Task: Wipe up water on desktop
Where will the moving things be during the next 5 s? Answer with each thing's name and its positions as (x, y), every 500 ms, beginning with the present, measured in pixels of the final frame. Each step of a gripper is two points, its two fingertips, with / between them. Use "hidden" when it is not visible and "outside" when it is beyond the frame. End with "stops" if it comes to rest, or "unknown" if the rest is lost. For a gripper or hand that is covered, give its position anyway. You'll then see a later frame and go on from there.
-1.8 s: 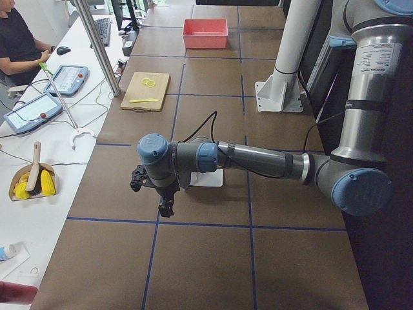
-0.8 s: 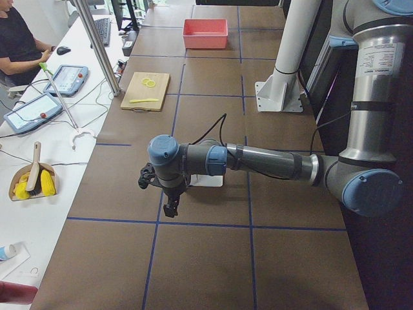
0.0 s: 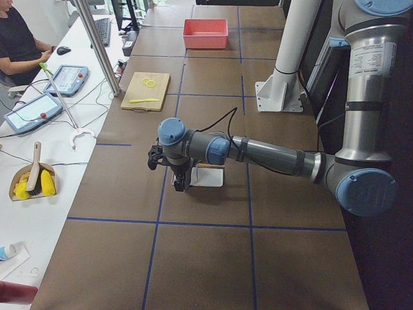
dark gray cloth: (184, 170) (184, 170) (184, 170) (184, 170) (184, 170) (185, 163) (187, 152) (191, 114) (196, 92) (198, 83) (196, 79)
robot's left gripper: (183, 192)/(187, 171) (183, 178)/(186, 160) (184, 176)/(188, 159) (186, 170)/(188, 161) (187, 167)/(188, 164) (189, 158)/(189, 158) (184, 128)/(185, 128) (191, 94)/(191, 94) (200, 79)/(200, 79) (201, 72)/(201, 71) (200, 66)/(200, 66)
robot's right gripper: (209, 4)/outside (208, 5)/outside (208, 5)/outside (208, 5)/(207, 0) (208, 5)/(207, 0) (208, 5)/(207, 0) (207, 7)/(205, 2) (207, 10)/(204, 6) (203, 18)/(200, 14) (202, 29)/(198, 26) (203, 37)/(198, 35)

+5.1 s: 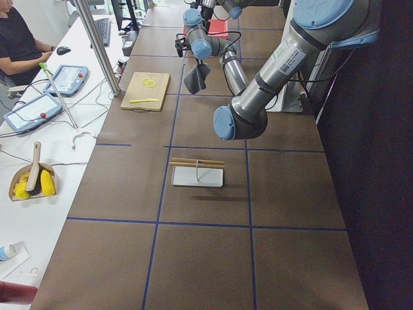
dark gray cloth: (196, 78) (198, 77) (200, 75) (202, 73) (205, 71) (206, 70) (206, 70) (205, 70) (204, 70) (203, 67) (201, 63)
robot's left gripper: (200, 65)/(200, 65) (199, 62)/(198, 61) (202, 61)/(201, 61) (205, 58)/(205, 58) (209, 56)/(209, 56) (212, 56)/(211, 55) (212, 56)/(212, 56) (212, 56)/(212, 56) (212, 59)/(209, 52) (200, 65)/(195, 53) (188, 77)/(184, 64)
robot's right gripper: (203, 40)/(198, 37) (210, 53)/(204, 50) (217, 62)/(210, 58) (217, 65)/(210, 60) (216, 66)/(209, 60) (217, 67)/(210, 61) (215, 67)/(210, 63) (212, 65)/(210, 64) (211, 64)/(210, 64) (210, 62)/(210, 61) (203, 54)/(202, 54)

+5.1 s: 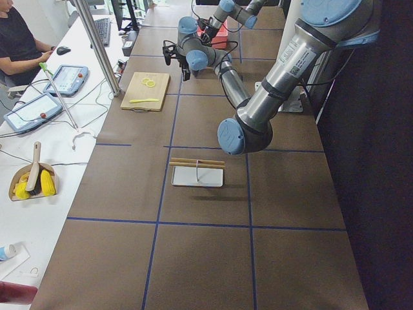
dark gray cloth: (201, 62) (205, 65) (210, 68) (211, 70) (211, 72) (212, 74) (213, 77) (214, 79) (211, 75) (209, 55) (206, 32)
robot's left gripper: (186, 79)/(182, 66) (177, 92)/(174, 79) (167, 104)/(166, 91) (158, 113)/(159, 99) (155, 117)/(156, 102) (153, 125)/(155, 110) (153, 128)/(155, 112) (153, 129)/(156, 114) (153, 130)/(155, 114) (153, 130)/(155, 114) (153, 134)/(155, 117)
robot's right gripper: (201, 52)/(201, 52) (205, 45)/(204, 45) (212, 56)/(212, 55) (217, 75)/(217, 75) (214, 69)/(214, 68) (213, 59)/(213, 59) (215, 70)/(215, 69) (216, 82)/(216, 82) (213, 74)/(213, 73) (211, 54)/(211, 54) (205, 23)/(206, 23)

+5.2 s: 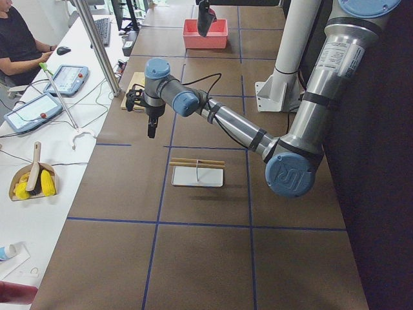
dark gray cloth: (205, 21) (206, 25) (207, 28) (208, 31) stops
robot's left gripper: (152, 137)/(155, 120) (150, 141)/(155, 125) (152, 142)/(156, 125) (154, 144)/(158, 127) (156, 162)/(163, 145) (158, 182)/(168, 163) (171, 200)/(178, 178) (174, 211)/(180, 188) (179, 216)/(185, 193) stops
robot's right gripper: (207, 13)/(207, 12) (211, 9)/(210, 9) (210, 17)/(209, 16) (211, 21)/(210, 17) (208, 12)/(207, 7) (207, 2)/outside (210, 3)/outside stops

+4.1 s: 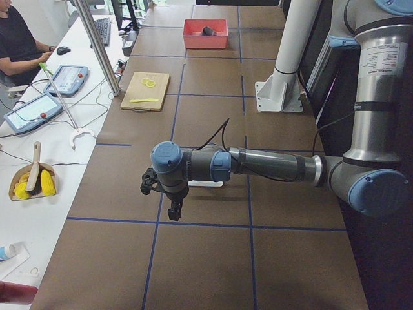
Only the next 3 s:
robot's left gripper: (179, 216)/(185, 194) (177, 215)/(185, 193) (181, 218)/(188, 195) (184, 223)/(191, 201) (185, 224)/(192, 201) (184, 218)/(191, 196) (192, 227)/(198, 205)

